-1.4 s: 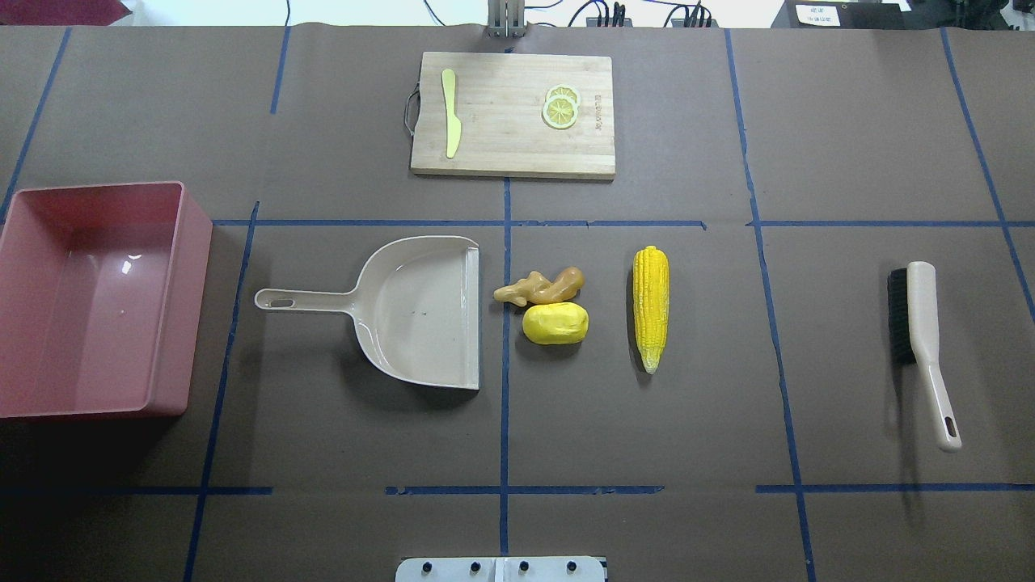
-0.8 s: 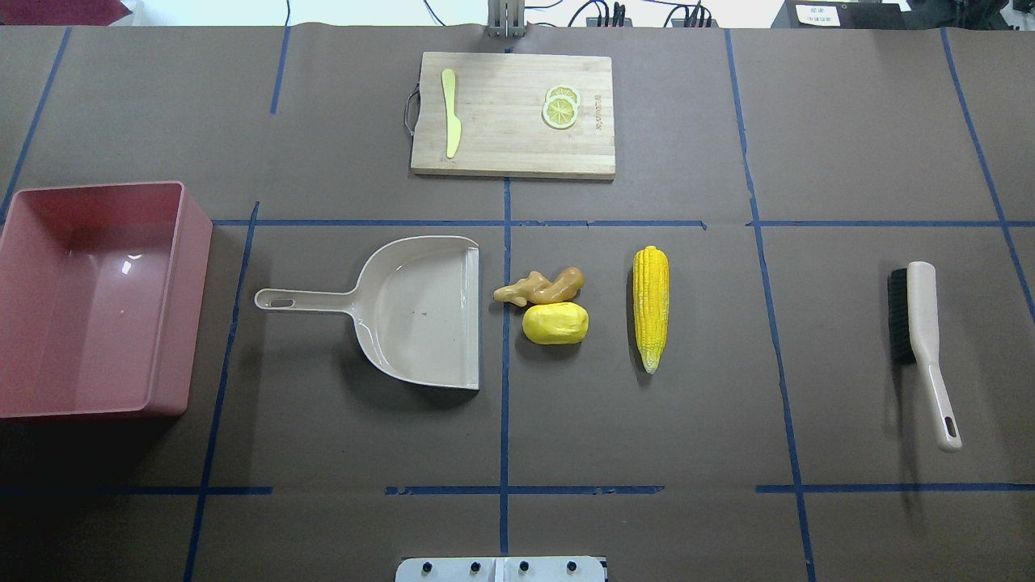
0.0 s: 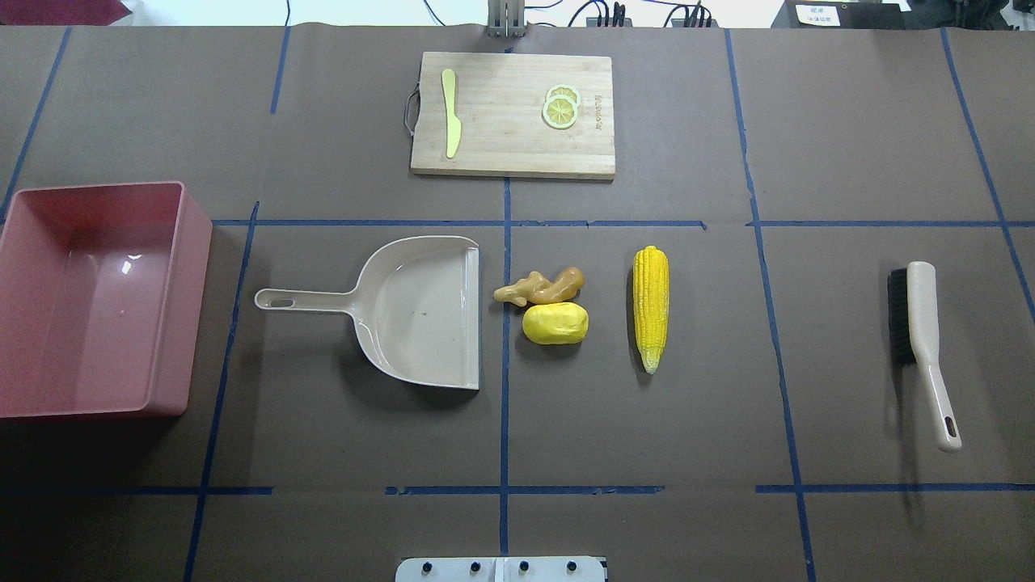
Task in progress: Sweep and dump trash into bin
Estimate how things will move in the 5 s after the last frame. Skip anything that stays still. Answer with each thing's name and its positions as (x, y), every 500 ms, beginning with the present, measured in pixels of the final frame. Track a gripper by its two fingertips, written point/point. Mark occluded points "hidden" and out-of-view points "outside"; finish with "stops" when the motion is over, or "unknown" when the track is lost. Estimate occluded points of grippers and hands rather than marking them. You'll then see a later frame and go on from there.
robot's left gripper: outside outside outside outside (24, 133)/(67, 182) (133, 173)/(170, 225) (215, 226)/(227, 288) (250, 216)/(254, 279) (271, 219)/(274, 281) stops
robot's right gripper: outside outside outside outside outside outside outside (1017, 242)/outside (941, 299)/(1007, 315) (916, 355)/(982, 370) (893, 382)/(954, 397)

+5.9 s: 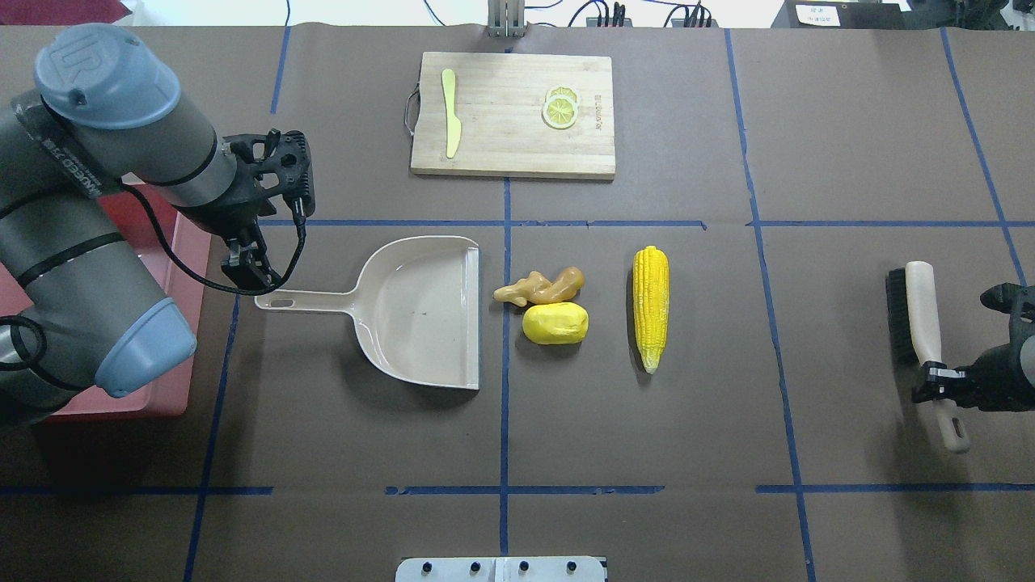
beige dustpan: (401, 310) (401, 310) (401, 310) (401, 310) (400, 307) (398, 298) (395, 289) (393, 282) (394, 278) (407, 286) (415, 293)
beige brush with black bristles: (923, 343) (926, 340) (915, 336) (902, 325) (892, 317) (885, 313) (879, 309) (854, 305) (806, 308) (770, 324) (722, 326)
robot's left gripper: (270, 219)/(274, 281) (273, 222)/(276, 284) (291, 251)/(291, 312) (299, 266)/(296, 325) (317, 278)/(312, 335) (326, 272)/(322, 328) (318, 280)/(317, 309) (314, 277)/(313, 298) (312, 269)/(311, 290) (327, 280)/(326, 301) (336, 286)/(335, 307)
robot's right gripper: (909, 394)/(939, 402) (912, 393)/(930, 397) (902, 391)/(920, 395) (895, 384)/(913, 389) (876, 371)/(894, 376) (871, 368)/(889, 373) (864, 365)/(882, 369) (844, 363)/(862, 367) (783, 365)/(802, 369) (758, 381)/(778, 384) (718, 382)/(737, 384)

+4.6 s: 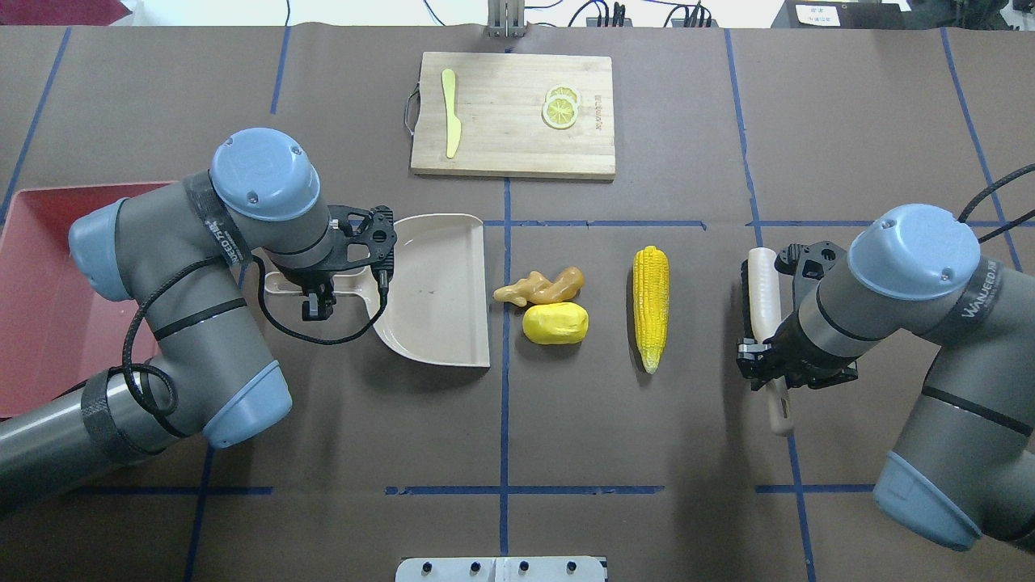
beige dustpan: (411, 289) (417, 294) (420, 299) (421, 301) (423, 301) (425, 301) (431, 303) (438, 305) (444, 307) (465, 294) (487, 280)
beige brush with black bristles: (765, 328) (710, 325) (654, 321) (604, 321) (561, 323) (526, 328) (523, 313) (520, 298) (518, 283) (563, 255) (614, 226)
yellow corn cob: (650, 307) (650, 307) (619, 307) (575, 309) (532, 312) (496, 317) (489, 317) (482, 317) (476, 317) (492, 303) (510, 289)
yellow toy potato: (555, 323) (555, 323) (555, 323) (526, 333) (490, 342) (455, 343) (449, 342) (444, 341) (439, 340) (455, 331) (474, 321)
tan ginger root: (540, 288) (540, 288) (540, 288) (515, 298) (480, 308) (441, 313) (438, 309) (436, 304) (434, 300) (446, 290) (460, 280)
robot's left gripper: (330, 282)/(329, 303) (336, 287)/(336, 308) (340, 293)/(339, 314) (341, 294)/(340, 315) (343, 294)/(342, 315) (344, 294)/(343, 315) (347, 297)/(347, 318) (365, 306)/(366, 327) (367, 308)/(368, 329) (380, 314)/(382, 335) (396, 308)/(402, 328)
robot's right gripper: (753, 384)/(773, 387) (705, 380)/(724, 382) (650, 378)/(668, 379) (593, 378)/(611, 378) (552, 378)/(570, 378) (519, 387)/(538, 386) (501, 394)/(520, 393) (490, 392)/(509, 391) (503, 362)/(522, 362) (538, 332)/(558, 333) (594, 291)/(615, 294)

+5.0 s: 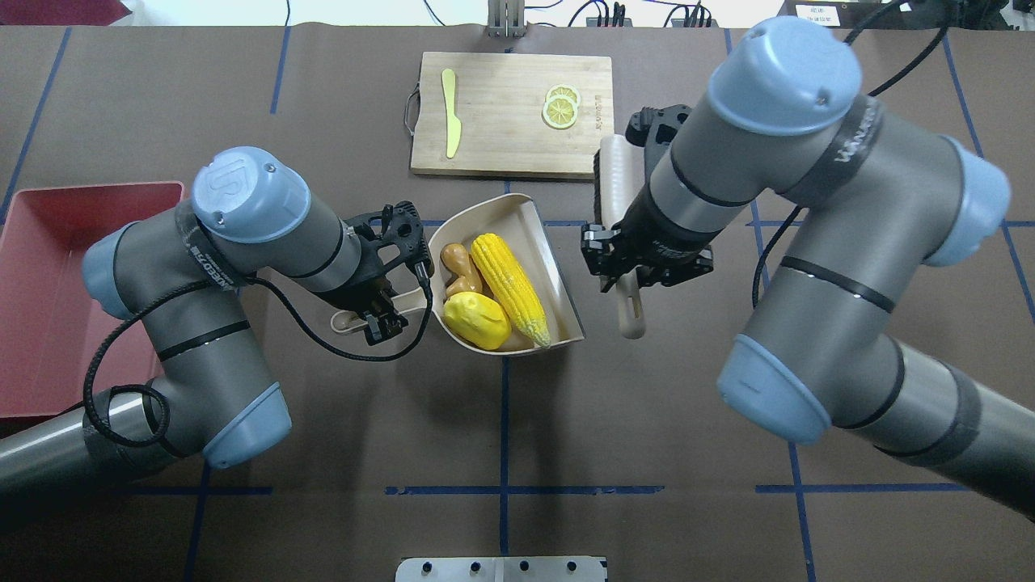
beige dustpan: (488, 280) (428, 222) (320, 166) (185, 134) (84, 157) (8, 182) (7, 211) (7, 240) (5, 289) (2, 324) (3, 328)
beige brush with black bristles: (616, 225) (708, 208) (793, 202) (843, 210) (877, 226) (903, 239) (905, 242) (907, 246) (909, 245) (919, 252) (933, 269)
yellow corn cob: (511, 288) (451, 222) (346, 161) (208, 126) (95, 155) (10, 176) hidden hidden (80, 249) (125, 247) (131, 247)
yellow toy potato: (475, 320) (419, 262) (315, 206) (202, 167) hidden hidden hidden hidden (129, 306) (139, 300) (147, 295)
tan ginger root: (461, 280) (401, 224) (296, 171) (179, 133) hidden hidden hidden hidden (53, 306) (71, 338) (84, 364)
robot's left gripper: (396, 306)/(402, 327) (349, 269)/(357, 289) (219, 227)/(227, 247) (71, 196)/(81, 215) outside outside outside outside outside outside outside
robot's right gripper: (599, 290)/(620, 293) (698, 276)/(721, 278) (787, 274)/(810, 275) (846, 279)/(869, 278) (898, 288)/(921, 286) (910, 306)/(933, 304) (912, 312)/(935, 310) (913, 312)/(936, 310) (915, 311)/(938, 310) (920, 313)/(943, 312) (951, 342)/(973, 341)

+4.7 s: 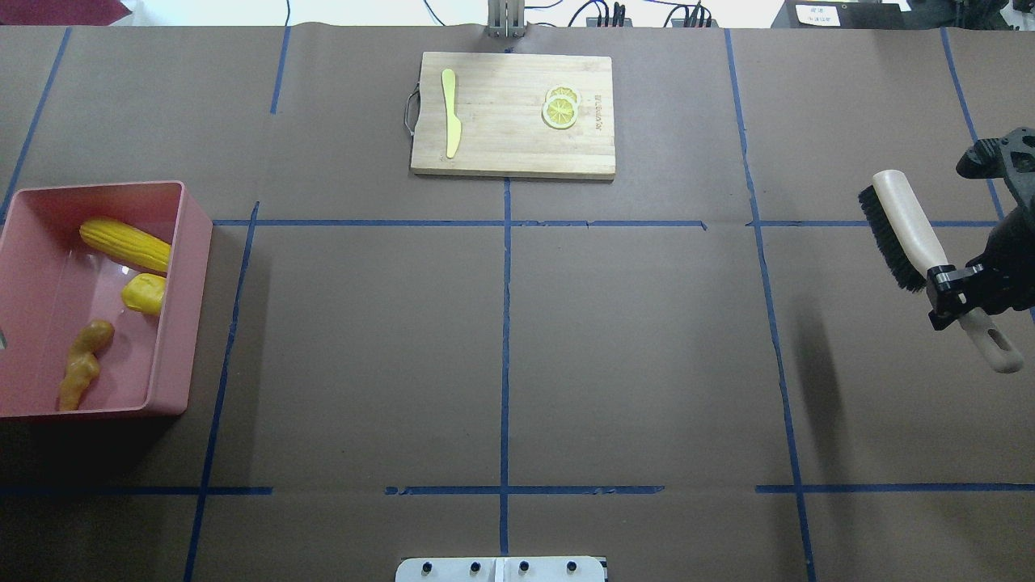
beige dustpan: (2, 338) (5, 319) (8, 301) (12, 280) (18, 257) (40, 240) (60, 205) (147, 206) (265, 245) (350, 282) (383, 302)
beige brush with black bristles: (925, 259) (940, 279) (955, 299) (963, 316) (963, 329) (956, 334) (951, 335) stops
robot's left gripper: outside outside outside outside outside outside outside outside (153, 236)/(150, 263) (262, 269)/(260, 293) (301, 294)/(299, 316)
robot's right gripper: (934, 325)/(956, 323) (958, 359)/(978, 358) (955, 363)/(973, 364) (973, 373)/(990, 374) (972, 387)/(989, 388) (964, 394)/(980, 395) (955, 395)/(984, 395) (945, 371)/(1004, 372) (968, 318)/(1026, 321) (969, 303)/(1026, 305) (968, 301)/(1025, 303)

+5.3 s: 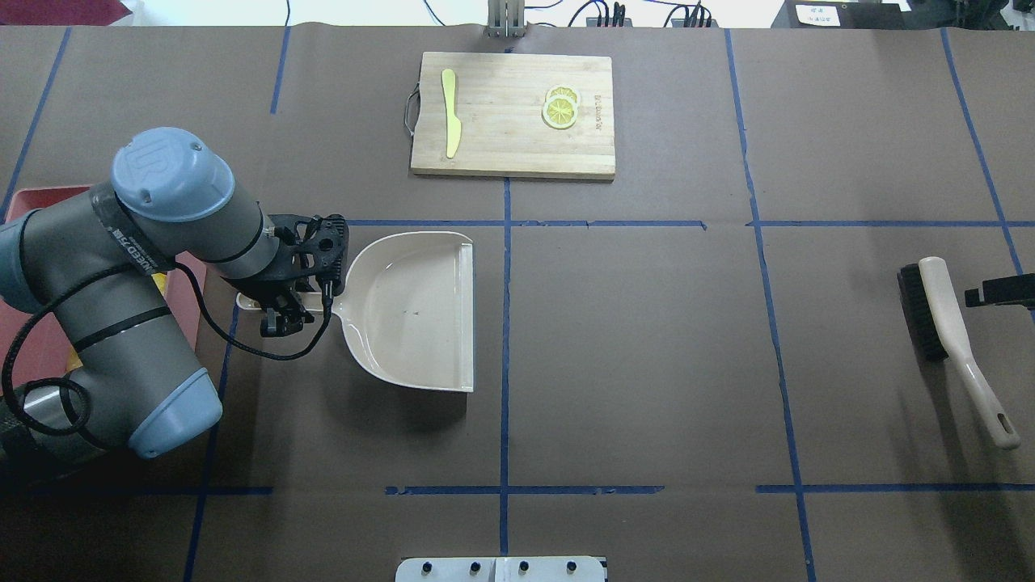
beige dustpan: (391, 310) (401, 323) stops
robot's left gripper: (310, 300)/(308, 322) (323, 311)/(320, 332) (328, 305)/(324, 339) (331, 287)/(323, 347) (333, 280)/(330, 342) (303, 245)/(324, 307) (181, 198)/(234, 249) (78, 173)/(139, 222) outside/(6, 189) outside outside
robot's right gripper: (967, 299)/(1023, 302) (965, 298)/(1021, 300) (960, 293)/(1016, 297) (956, 287)/(1012, 294) (955, 287)/(1011, 294) (956, 286)/(1012, 293) (957, 284)/(1013, 291) (954, 279)/(1010, 286) (946, 271)/(1001, 278) (947, 261)/(1003, 268) (973, 243)/(1031, 248)

